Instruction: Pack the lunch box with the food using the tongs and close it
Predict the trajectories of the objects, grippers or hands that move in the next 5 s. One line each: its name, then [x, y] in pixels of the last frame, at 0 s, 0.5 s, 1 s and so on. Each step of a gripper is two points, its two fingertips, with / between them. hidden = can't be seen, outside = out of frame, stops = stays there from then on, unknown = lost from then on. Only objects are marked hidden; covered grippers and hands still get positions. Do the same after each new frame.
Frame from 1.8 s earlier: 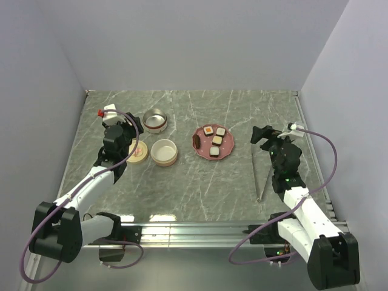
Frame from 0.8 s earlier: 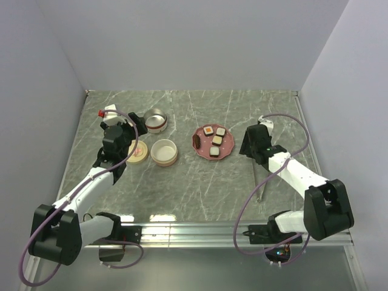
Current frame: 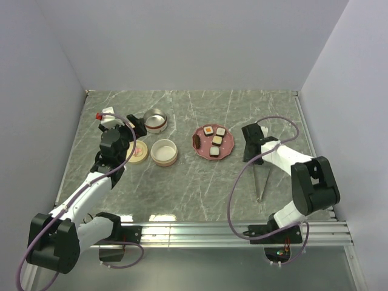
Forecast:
metal tongs: [261, 171] [255, 155] [250, 139] [250, 123] [248, 123] stops
robot's right gripper: [248, 161]/[255, 163] [250, 153]/[250, 153] [245, 131]/[245, 131] [241, 117]/[242, 118] [237, 120]/[249, 122] [234, 118]/[252, 124] [238, 128]/[254, 135] [239, 130]/[255, 137] [238, 128]/[252, 132] [238, 134]/[251, 137] [238, 136]/[247, 138]

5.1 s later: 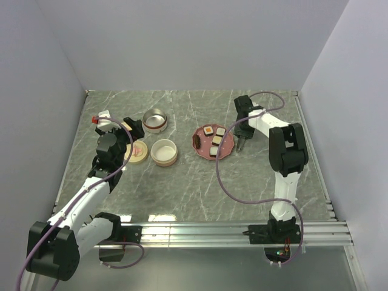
metal tongs: [246, 123] [248, 123] [245, 123] [231, 131] [224, 138] [219, 139] [218, 138] [217, 140] [217, 140] [215, 137] [206, 135]
sushi piece with orange centre: [209, 130] [209, 130] [209, 130] [209, 130] [209, 130] [209, 130] [209, 130] [209, 130] [209, 130] [207, 126] [194, 123]
robot's right gripper: [239, 137]/[247, 138] [242, 135]/[250, 136] [242, 133]/[250, 135] [230, 140]/[238, 140] [222, 145]/[230, 144] [219, 147]/[226, 146] [217, 147]/[225, 146] [217, 147]/[224, 146] [218, 149]/[223, 148] [217, 145]/[222, 144] [209, 142]/[214, 141]

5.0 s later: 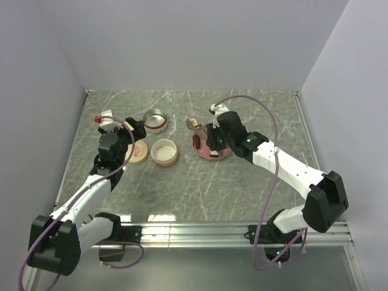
metal tongs: [205, 135] [185, 149] [184, 151] [184, 151] [195, 145] [206, 147] [208, 152] [207, 155] [208, 152] [202, 149] [185, 152]
sushi piece with orange centre: [193, 123] [167, 138] [166, 144] [166, 150] stops
dark brown sausage: [196, 141] [196, 141] [196, 141] hidden hidden [196, 141] [196, 141] [197, 141] [199, 138] [193, 135] [173, 139]
robot's right gripper: [207, 143]/[212, 141] [191, 156]/[195, 153] [189, 161]/[193, 158] [186, 160]/[193, 154] [198, 152]/[207, 147] [207, 157]/[216, 154] [208, 161]/[216, 158] [208, 163]/[214, 161] [210, 158]/[215, 157] [205, 156]/[210, 154] [188, 159]/[192, 156]

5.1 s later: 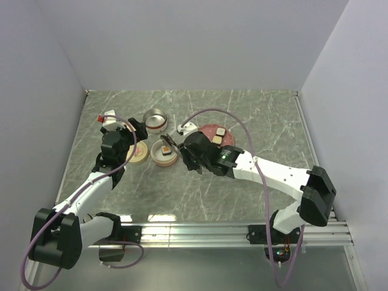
metal tongs: [180, 153] [174, 159] [173, 161] [173, 161] [174, 159] [193, 148] [208, 154] [217, 163] [219, 167] [218, 166] [212, 158]
dark brown sausage: [167, 140] [161, 148] [160, 152] [160, 154] stops
white sushi piece with pale green centre: hidden [214, 152] [214, 152] [214, 152] [214, 152] hidden hidden hidden [214, 151] [213, 150] [207, 141]
robot's right gripper: [185, 161]/[189, 158] [180, 167]/[184, 164] [179, 169]/[183, 166] [177, 171]/[185, 165] [177, 168]/[186, 162] [186, 157]/[196, 153] [212, 157]/[223, 155] [214, 169]/[225, 167] [217, 174]/[227, 173] [217, 174]/[224, 173] [214, 164]/[220, 163]

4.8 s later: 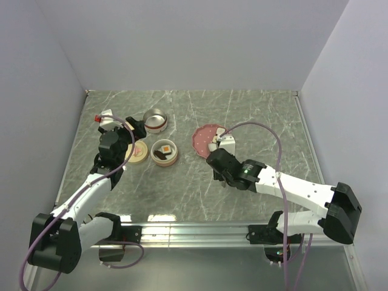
metal tongs: [217, 164] [203, 146] [179, 129] [167, 125] [163, 123] [162, 121] [184, 129] [205, 141] [216, 156] [219, 159] [218, 159]
white sushi piece with pale green centre: [212, 147] [196, 128] [171, 115] [158, 114] [157, 119] stops
robot's left gripper: [124, 126]/[142, 121] [121, 127]/[139, 120] [118, 131]/[136, 123] [118, 132]/[136, 124] [118, 132]/[136, 124] [118, 132]/[136, 124] [119, 132]/[137, 124] [119, 130]/[137, 122] stops
robot's right gripper: [216, 170]/[223, 169] [203, 152]/[209, 150] [181, 135]/[187, 133] [167, 129]/[173, 126] [164, 132]/[171, 128] [162, 129]/[171, 124] [184, 138]/[193, 134] [202, 142]/[212, 140] [213, 161]/[224, 159] [216, 166]/[227, 165] [214, 167]/[225, 167]

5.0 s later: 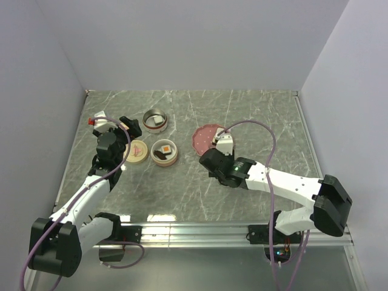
metal tongs: [218, 159] [218, 158] [218, 157] [210, 146] [184, 131] [164, 122] [162, 124] [160, 128] [160, 129] [161, 126] [166, 122]
sushi piece with pale yellow centre: [217, 141] [217, 140] [216, 139] [206, 128] [177, 116] [154, 109] [152, 113] [150, 117] [149, 118] stops
robot's right gripper: [214, 167]/[225, 166] [215, 165]/[224, 164] [216, 163]/[223, 163] [210, 154]/[217, 153] [186, 139]/[192, 137] [165, 128]/[171, 125] [163, 131]/[168, 128] [163, 137]/[168, 134] [162, 136]/[168, 133] [161, 134]/[170, 130] [165, 129]/[174, 125]

